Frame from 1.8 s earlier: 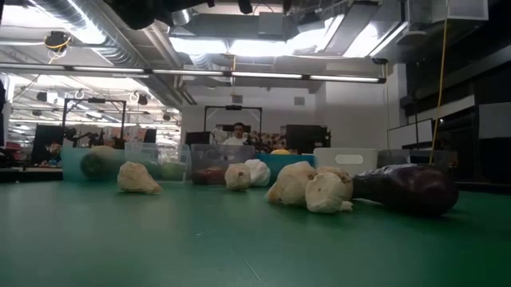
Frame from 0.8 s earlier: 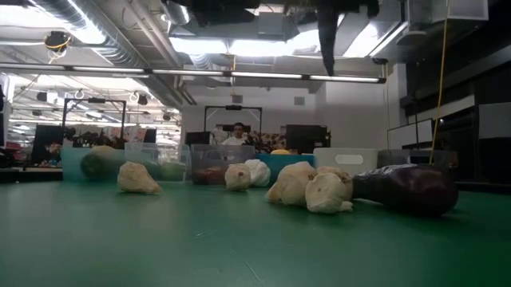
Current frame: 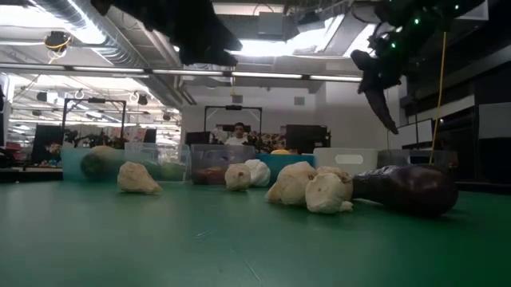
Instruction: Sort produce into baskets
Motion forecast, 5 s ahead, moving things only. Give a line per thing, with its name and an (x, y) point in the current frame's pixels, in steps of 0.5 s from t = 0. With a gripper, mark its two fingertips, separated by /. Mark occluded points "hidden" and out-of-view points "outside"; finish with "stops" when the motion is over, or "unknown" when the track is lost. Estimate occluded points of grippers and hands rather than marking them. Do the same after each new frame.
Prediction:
purple eggplant: (407, 189) (407, 189) (407, 189) (407, 189) (407, 189) (407, 189) (407, 189) (407, 189) (405, 188) (400, 188) (430, 188)
robot's left gripper: (238, 63)/(242, 50) (233, 76)/(237, 62) (232, 76)/(237, 62) (238, 68)/(241, 54) (321, 33)/(305, 19) (388, 65)/(362, 64) (413, 112)/(383, 125) (420, 133)/(389, 148) (391, 162)/(370, 172) (371, 174)/(353, 183) (368, 189)/(349, 198)
robot's right gripper: (362, 88)/(371, 90) (367, 130)/(377, 133) (368, 153)/(380, 156) (359, 129)/(377, 136) (364, 62)/(378, 74) (376, 70)/(390, 80) (379, 73)/(393, 83) stops

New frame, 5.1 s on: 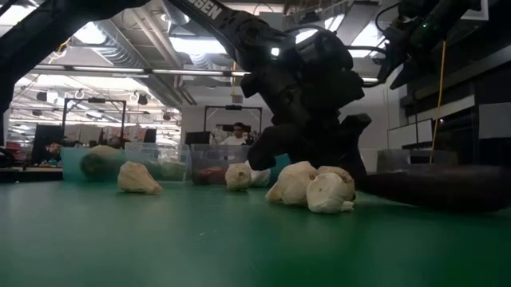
purple eggplant: (438, 188) (419, 148) (382, 78) (345, 10) hidden hidden hidden hidden hidden hidden hidden
robot's left gripper: (366, 190)/(350, 198) (362, 191)/(354, 196) (347, 94)/(345, 92) outside outside (235, 4)/outside (242, 6)/outside stops
robot's right gripper: (382, 74)/(395, 84) (382, 74)/(395, 84) (374, 37)/(383, 50) outside outside/(395, 10) (355, 19)/(351, 41) outside/(297, 20) outside outside outside outside

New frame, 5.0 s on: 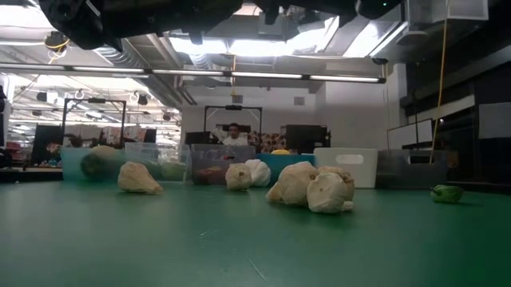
purple eggplant: hidden hidden hidden hidden (352, 49) (381, 110) (391, 154) (397, 171) (401, 176) stops
robot's left gripper: (242, 4)/outside (242, 6)/outside (245, 22)/(240, 8) (228, 100)/(226, 83) (218, 115)/(221, 97) stops
robot's right gripper: outside outside outside outside (343, 40)/(348, 44) (370, 108)/(379, 111) (389, 149)/(399, 151) (391, 164)/(401, 166) (385, 165)/(403, 168) (381, 142)/(399, 147) (385, 36)/(378, 59)

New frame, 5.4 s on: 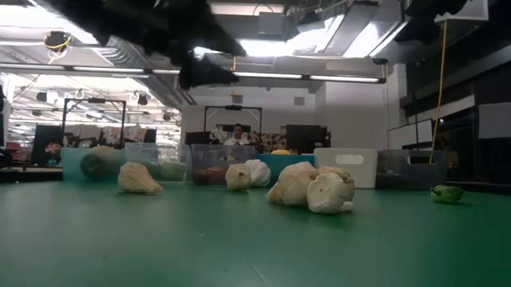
small green pepper: (447, 194) (447, 194) (447, 194) (447, 194) (446, 194) (417, 176) hidden hidden hidden hidden hidden
robot's left gripper: (239, 79)/(246, 55) (278, 82)/(288, 63) (272, 92)/(282, 73) (270, 97)/(280, 77) (268, 99)/(278, 81) (269, 98)/(279, 79) (291, 44)/(301, 18) outside outside outside outside
robot's right gripper: (412, 1)/(400, 30) (435, 102)/(425, 119) (443, 156)/(427, 158) (471, 187)/(444, 184) (463, 197)/(438, 192) (435, 184)/(429, 183) (333, 61)/(332, 62) outside outside outside outside

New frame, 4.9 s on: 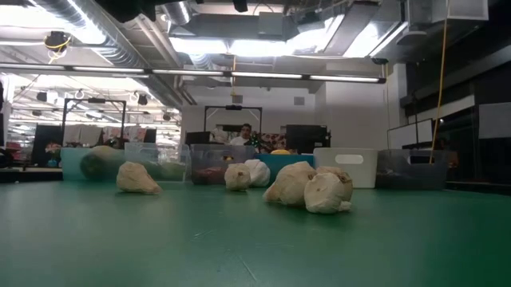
small green pepper: hidden hidden hidden (254, 103) (222, 150) (224, 174) stops
white garlic bulb: (255, 173) (255, 173) (255, 173) (255, 173) (255, 173) (255, 173) (318, 171) stops
robot's left gripper: outside outside outside (260, 91)/(260, 91) (226, 142)/(228, 141) (238, 146)/(247, 139) (257, 135)/(258, 132) (221, 103)/(210, 93) (214, 165)/(212, 165) (220, 164)/(221, 164) (238, 107)/(238, 102)
robot's right gripper: outside outside outside (311, 21)/(319, 21) (312, 25)/(320, 25) (313, 29)/(320, 31) (316, 34)/(321, 36) (320, 41)/(323, 44) stops

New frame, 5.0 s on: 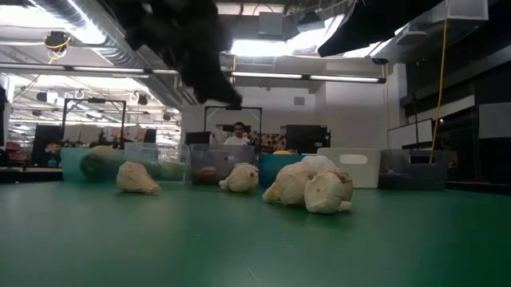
beige garlic bulb: (241, 179) (241, 179) (241, 179) (242, 179) (266, 154) (290, 107) hidden hidden hidden hidden hidden
robot's left gripper: (238, 107)/(238, 102) (263, 113)/(255, 107) (253, 174)/(246, 176) (250, 183)/(247, 185) (261, 172)/(260, 172) (304, 88)/(311, 86) (313, 96)/(321, 91) (333, 126)/(341, 121) (334, 133)/(347, 126) (328, 85)/(331, 74) (310, 68)/(308, 57)
robot's right gripper: (320, 40)/(323, 45) (324, 45)/(325, 49) (325, 47)/(326, 51) (325, 45)/(326, 50) (335, 9)/(336, 21) outside outside outside outside outside outside

